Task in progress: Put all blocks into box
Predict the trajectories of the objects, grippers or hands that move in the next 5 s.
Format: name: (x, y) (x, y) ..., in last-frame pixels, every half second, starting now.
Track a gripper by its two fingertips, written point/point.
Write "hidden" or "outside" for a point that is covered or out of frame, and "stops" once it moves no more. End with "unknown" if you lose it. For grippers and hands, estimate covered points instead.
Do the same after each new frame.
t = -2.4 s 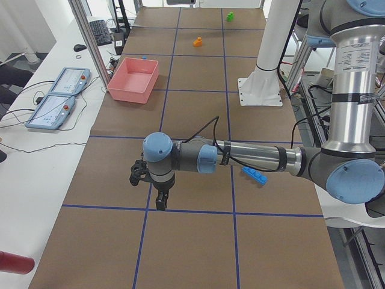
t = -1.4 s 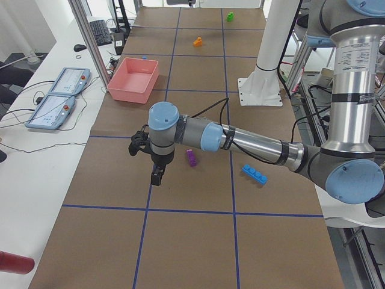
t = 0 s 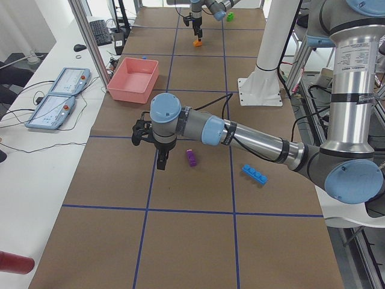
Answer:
orange block: (197, 42) (197, 42) (197, 42) (191, 33) (184, 23) (176, 22) (167, 23) (163, 28) (159, 32) (156, 36) (152, 37)
robot's left gripper: (162, 166)/(167, 145) (164, 164)/(169, 144) (164, 163)/(169, 143) (165, 149)/(172, 131) (177, 143)/(187, 129) (187, 145)/(197, 133) (186, 153)/(196, 142) (183, 159)/(194, 148) (185, 160)/(196, 150) (186, 161)/(196, 152) (189, 160)/(194, 156)
robot's right gripper: (200, 42)/(196, 36) (200, 44)/(197, 38) (200, 43)/(199, 41) (197, 36)/(195, 35) (188, 24)/(187, 23) (177, 20)/(178, 19) (167, 25)/(170, 25) (161, 33)/(164, 33) (158, 37)/(162, 36) (156, 38)/(159, 37) (152, 40)/(155, 39)

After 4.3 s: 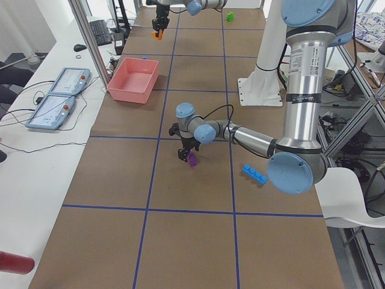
orange block: (157, 35) (154, 37) (148, 42) (140, 50) (137, 60) (139, 71) (140, 82) stops
purple block: (191, 158) (192, 158) (193, 151) (195, 139) (192, 127) (185, 115) (178, 102) (163, 89) (146, 75) (136, 70) (138, 79)
robot's left gripper: (186, 161)/(197, 151) (187, 161)/(195, 154) (190, 156)/(194, 152) (195, 142)/(199, 138) (189, 131)/(193, 127) (180, 115)/(184, 111) (172, 94)/(175, 90) (156, 71)/(157, 66) (141, 69)/(141, 64) (135, 73)/(136, 68) (135, 76)/(135, 72)
robot's right gripper: (157, 37)/(160, 36) (154, 39)/(157, 38) (150, 40)/(153, 39) (141, 50)/(143, 48) (138, 63)/(141, 61) (137, 66)/(140, 64) (131, 58)/(136, 53) (133, 40)/(135, 36) (140, 36)/(140, 30) (146, 43)/(145, 37) (147, 50)/(145, 44)

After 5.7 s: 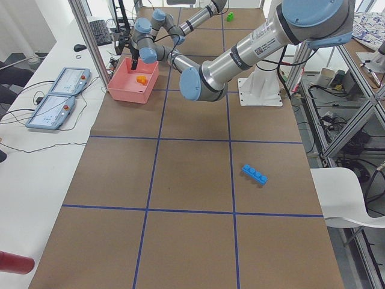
small blue block: hidden hidden hidden hidden hidden (136, 38) (136, 46) (136, 53) (144, 63) (152, 73) (151, 75)
robot's left gripper: (133, 69)/(134, 57) (130, 70)/(131, 57) (135, 78)/(135, 63) (145, 91)/(147, 76) (164, 105)/(166, 90) (183, 124)/(186, 109) (202, 145)/(206, 132) (216, 164)/(222, 150) (232, 172)/(238, 158) (244, 175)/(250, 161) (250, 178)/(256, 164)
robot's right gripper: (144, 58)/(142, 52) (144, 61)/(142, 54) (146, 64)/(144, 57) (146, 64)/(145, 61) (141, 57)/(141, 54) (137, 41)/(137, 39) (134, 46)/(135, 45) (135, 58)/(136, 56) (133, 58)/(136, 54) (134, 48)/(138, 44) (148, 32)/(152, 28)

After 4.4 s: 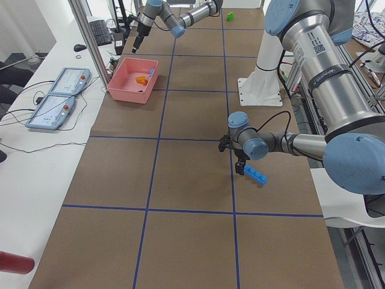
long blue block: (254, 175) (254, 175) (254, 175) (256, 172) (259, 165) (244, 148) (229, 131) (207, 104) (188, 83) (174, 70) (168, 66)
robot's left gripper: (243, 175)/(249, 161) (250, 177)/(256, 164) (250, 178)/(256, 165) (254, 176)/(258, 166) (257, 169)/(260, 164) (256, 154)/(258, 149) (236, 137)/(237, 131) (207, 107)/(207, 102) (188, 87)/(189, 81) (176, 73)/(176, 68) (165, 67)/(165, 62)
robot's right gripper: (134, 50)/(137, 46) (146, 33)/(149, 29) (168, 27)/(168, 21) (178, 25)/(178, 19) (186, 19)/(184, 12) (195, 17)/(193, 10) (205, 19)/(202, 13) (214, 20)/(209, 15) (222, 19)/(216, 15) (229, 19)/(223, 15) (235, 17)/(228, 14)

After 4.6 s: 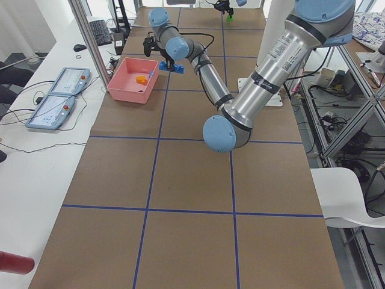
long blue block: (171, 67) (167, 66) (163, 65) (158, 63) (151, 63) (144, 63) (139, 67) (143, 79) (145, 85) stops
green block: (230, 17) (230, 17) (229, 16) (228, 16) (222, 10) (216, 5) (211, 1) hidden hidden hidden (139, 46)
robot's left gripper: (173, 71)/(174, 66) (164, 67)/(165, 61) (162, 66)/(163, 61) (159, 66)/(160, 61) (150, 60)/(150, 55) (135, 61)/(134, 57) (142, 68)/(141, 63) (142, 71)/(139, 58) (132, 76)/(128, 62) (124, 96)/(121, 81) (120, 112)/(119, 96)
robot's right gripper: (231, 18)/(224, 15) (235, 17)/(228, 14) (232, 19)/(226, 16) (232, 18)/(230, 17) (231, 14)/(229, 13) (223, 8)/(221, 6) (209, 1)/outside outside (176, 3)/(174, 2) (158, 22)/(158, 21) (141, 41)/(141, 39)

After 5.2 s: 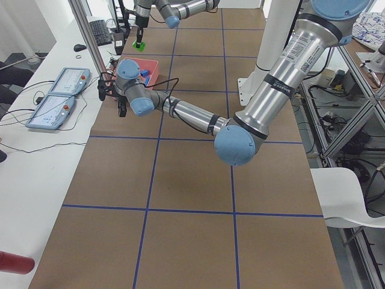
green block: (139, 46) hidden hidden (143, 79) stops
robot's left gripper: (121, 114)/(119, 98) (118, 123)/(117, 106) (117, 129)/(117, 113) (112, 151)/(118, 137) (103, 180)/(118, 167) (115, 198)/(129, 183) (128, 212)/(141, 196) (145, 213)/(155, 195) (159, 201)/(166, 181) (156, 205)/(162, 183) (154, 204)/(160, 182)
robot's right gripper: (138, 47)/(138, 45) (134, 61)/(134, 58) (131, 59)/(132, 54) (136, 45)/(136, 39) (152, 31)/(152, 26) (161, 23)/(161, 18) (172, 13)/(172, 8) (182, 9)/(182, 4) (187, 8)/(187, 4) (190, 7)/(190, 3) (191, 6)/(192, 2)

